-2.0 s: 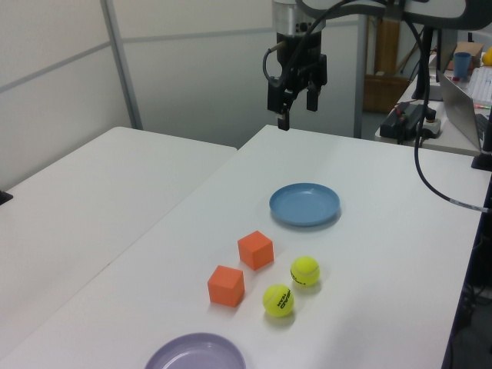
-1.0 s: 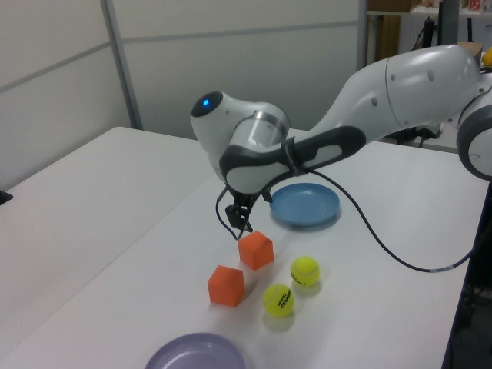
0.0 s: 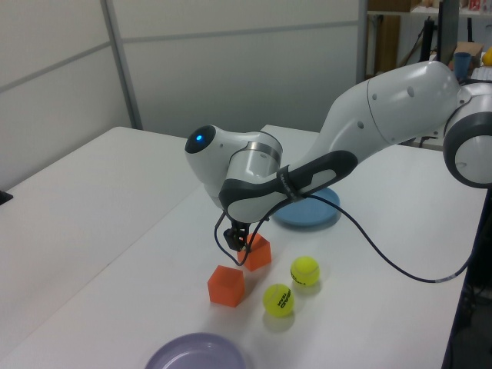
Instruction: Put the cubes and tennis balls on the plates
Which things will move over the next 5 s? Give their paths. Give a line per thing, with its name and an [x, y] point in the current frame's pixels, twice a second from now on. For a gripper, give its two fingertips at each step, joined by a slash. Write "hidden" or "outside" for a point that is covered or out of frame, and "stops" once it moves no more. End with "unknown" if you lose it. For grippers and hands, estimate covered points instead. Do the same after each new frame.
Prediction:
orange cube: [254, 251] [254, 251] [254, 251] [256, 249] [253, 230] [292, 194] [304, 195] [304, 196] hidden [304, 196] [304, 196]
gripper: [265, 222]/[249, 250] [252, 225]/[236, 254] [255, 232]/[241, 263] [265, 236]/[252, 266] [259, 223]/[248, 245] [300, 178]/[287, 197] [308, 179]/[290, 203] [294, 188]/[276, 216] [297, 218]/[288, 255] [299, 258]/[297, 298] [291, 274]/[292, 314]

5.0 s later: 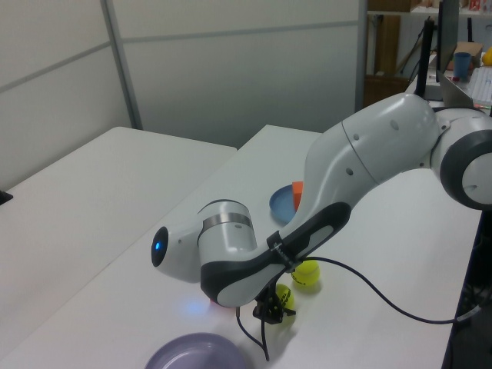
orange cube: [226, 286] hidden hidden [226, 286] [226, 286] hidden [226, 286] [229, 286] [233, 282] [239, 234] [298, 207]
yellow tennis ball: [278, 301] [278, 296] [253, 298] hidden hidden [200, 344] [204, 343] stops
gripper: [292, 274]/[292, 313] [285, 280]/[286, 312] [264, 284]/[264, 313] [198, 324]/[196, 357] [197, 327]/outside [199, 285]/[189, 328] [218, 256]/[205, 292] [232, 261]/[220, 297] [239, 267]/[231, 295] [247, 226]/[234, 248] [304, 196]/[292, 217]

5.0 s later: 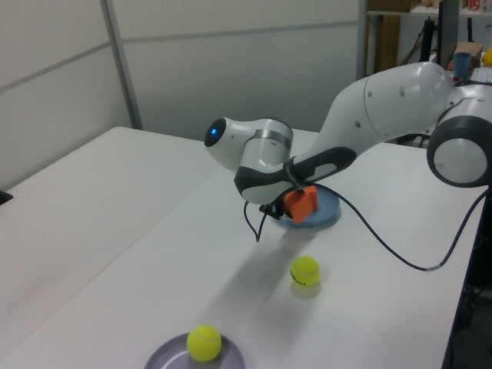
orange cube: [298, 207] [307, 207] [310, 207] [310, 207] hidden hidden hidden [310, 207] stops
yellow tennis ball: [305, 271] [305, 271] [305, 271] [305, 271] [305, 271] [307, 268] [303, 260] [240, 270] hidden hidden [216, 367]
gripper: [304, 196]/[292, 217] [316, 195]/[303, 217] [312, 185]/[294, 212] [318, 207]/[313, 243] [329, 246]/[331, 283] [314, 251]/[317, 286] [308, 250]/[309, 275] [242, 261]/[240, 288] [203, 323]/[197, 358] [211, 340]/outside [224, 287]/[211, 336]

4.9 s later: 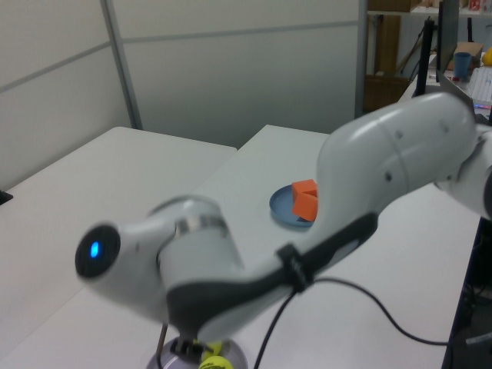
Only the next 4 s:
gripper: [220, 298]/[208, 348] [262, 174]/[244, 210] [298, 130]/[277, 156] [314, 125]/[291, 142] [314, 123]/[292, 144] [316, 118]/[294, 138] [319, 121]/[298, 144] [323, 122]/[300, 141] [324, 118]/[301, 135]

